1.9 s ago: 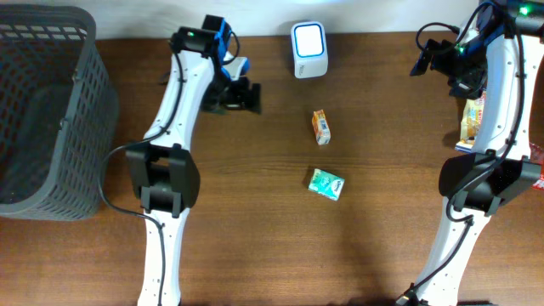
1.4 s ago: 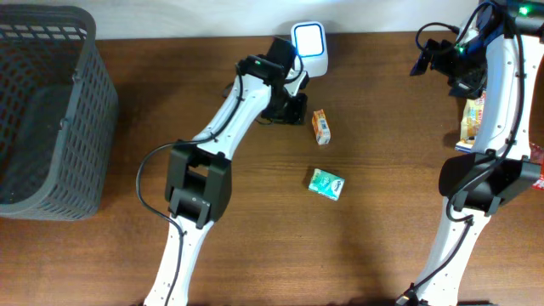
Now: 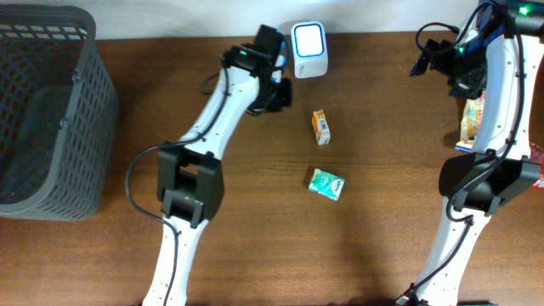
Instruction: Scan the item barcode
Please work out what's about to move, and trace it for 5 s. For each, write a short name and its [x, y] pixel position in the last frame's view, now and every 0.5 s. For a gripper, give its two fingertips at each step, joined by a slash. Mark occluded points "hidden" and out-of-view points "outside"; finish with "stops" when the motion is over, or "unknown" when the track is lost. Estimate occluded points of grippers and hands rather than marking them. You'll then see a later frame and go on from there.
small orange box: [321, 127] [346, 122] [348, 120] [348, 120] [348, 120] [347, 121] [346, 121] [346, 122] [347, 124] [332, 96] [307, 50]
robot's left gripper: [284, 108]/[284, 108] [338, 133]/[338, 133] [287, 90]/[309, 88] [198, 106]/[236, 95] stops
robot's right gripper: [412, 74]/[448, 92] [412, 74]/[448, 92] [412, 74]/[448, 92] [409, 64]/[443, 83] [336, 124]/[360, 124] [341, 127]/[359, 120] [336, 128]/[345, 124] [338, 127]/[348, 122] [345, 124]/[345, 124] [321, 71]/[322, 71] [307, 13]/[307, 13]

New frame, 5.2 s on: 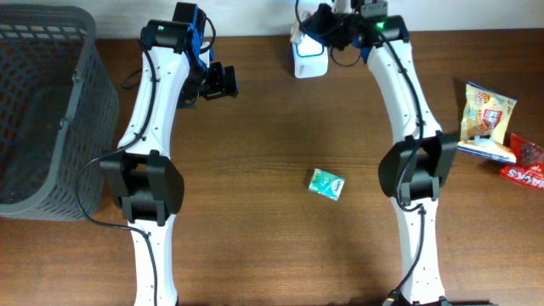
small orange box: [298, 31] [369, 66] [440, 100] [511, 134] [479, 179] hidden hidden hidden hidden hidden [479, 179]
robot's left gripper: [197, 105]/[234, 95] [197, 105]/[234, 95] [197, 105]/[234, 95] [197, 105]/[234, 95] [197, 105]/[234, 95] [197, 105]/[234, 95] [207, 115]/[244, 105] [259, 126]/[298, 130] [255, 129]/[295, 134] [264, 134]/[302, 141] [283, 142]/[320, 153]
robot's right gripper: [301, 30]/[301, 30] [310, 38]/[311, 38] [421, 49]/[421, 49] [510, 109]/[532, 128] [478, 98]/[512, 128] [360, 88]/[402, 95] [346, 96]/[391, 96] [346, 96]/[390, 96] [345, 96]/[390, 96] [342, 78]/[386, 78] [444, 83]/[488, 101]

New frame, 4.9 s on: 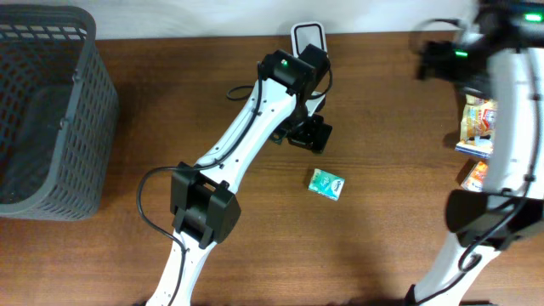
teal tissue pack: [326, 184] [329, 182] [332, 180] [329, 164] [318, 126] [306, 134] stops
robot's left gripper: [283, 142]/[320, 152] [305, 181]/[329, 189] [314, 184]/[325, 187] [312, 168]/[312, 168] [279, 117]/[279, 117] [291, 112]/[306, 127] [260, 111]/[282, 120] [246, 119]/[277, 123] [255, 129]/[264, 130] [226, 132]/[240, 132] [222, 132]/[244, 132]
robot's right gripper: [419, 76]/[464, 90] [463, 86]/[506, 109] [462, 86]/[504, 109] [462, 86]/[504, 109] [462, 86]/[504, 109] [462, 86]/[504, 109] [462, 86]/[504, 109] [464, 75]/[506, 98] [374, 87]/[390, 91] [319, 121]/[319, 121] [314, 131]/[314, 131]

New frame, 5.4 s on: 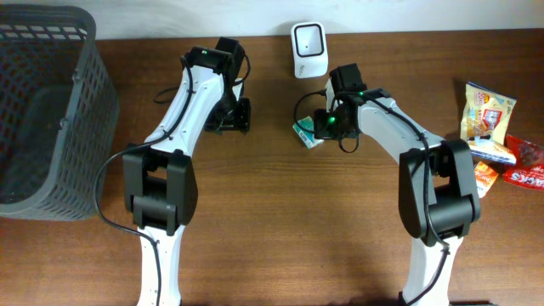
teal tissue pack: [309, 132] [312, 130] [314, 128] [314, 128] [314, 128] [314, 128] [314, 128] [316, 129] [323, 130] [331, 131] [331, 131]
robot's left gripper: [222, 132]/[244, 132] [251, 136]/[263, 134] [279, 140]/[291, 138] [248, 135]/[268, 134] [197, 112]/[237, 114] [181, 119]/[221, 119] [175, 121]/[215, 121] [167, 124]/[208, 123] stops
robot's right gripper: [321, 132]/[321, 132] [323, 135]/[323, 135] [327, 142]/[328, 142] [364, 104]/[402, 113] [361, 108]/[402, 114] [396, 108]/[423, 117] [323, 105]/[324, 105] [304, 128]/[305, 128] [327, 125]/[327, 125] [313, 131]/[334, 126] [322, 135]/[330, 133]

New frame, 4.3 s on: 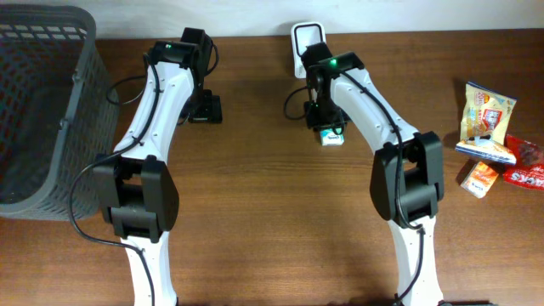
teal tissue pack: [331, 131] [331, 131] [331, 131] [320, 73] [310, 38] [305, 40] [332, 46] [443, 96] [459, 135] hidden hidden
robot's left gripper: [167, 124]/[208, 123] [167, 124]/[208, 123] [167, 124]/[208, 123] [167, 124]/[208, 123] [167, 121]/[208, 120] [167, 121]/[208, 120] [167, 121]/[208, 120] [169, 122]/[209, 120] [169, 122]/[210, 121] [169, 122]/[210, 121] [178, 120]/[218, 116]
robot's right gripper: [316, 129]/[332, 126] [322, 134]/[332, 131] [326, 134]/[326, 134] [313, 74]/[313, 74] [299, 28]/[299, 28] [309, 37]/[310, 37] [325, 36]/[325, 36] [467, 98]/[467, 99] [475, 117]/[502, 144] [482, 105]/[526, 141] [376, 192]/[423, 206]

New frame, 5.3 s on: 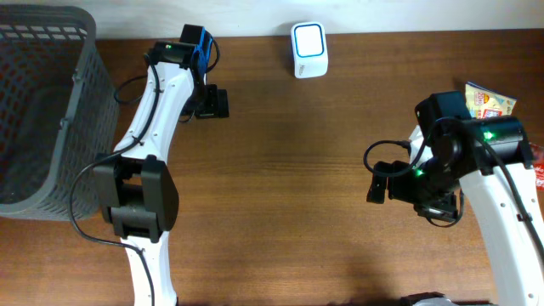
robot's left gripper: [178, 120]/[218, 116] [178, 120]/[218, 116] [178, 120]/[218, 116] [178, 120]/[218, 116] [178, 120]/[218, 116] [178, 120]/[218, 116] [178, 120]/[218, 116] [178, 121]/[218, 117] [191, 83]/[236, 92] [148, 173]/[195, 188] [133, 189]/[184, 197]
robot's right gripper: [370, 198]/[417, 211] [359, 163]/[401, 170] [367, 183]/[410, 170] [366, 191]/[409, 176] [370, 190]/[412, 181] stops

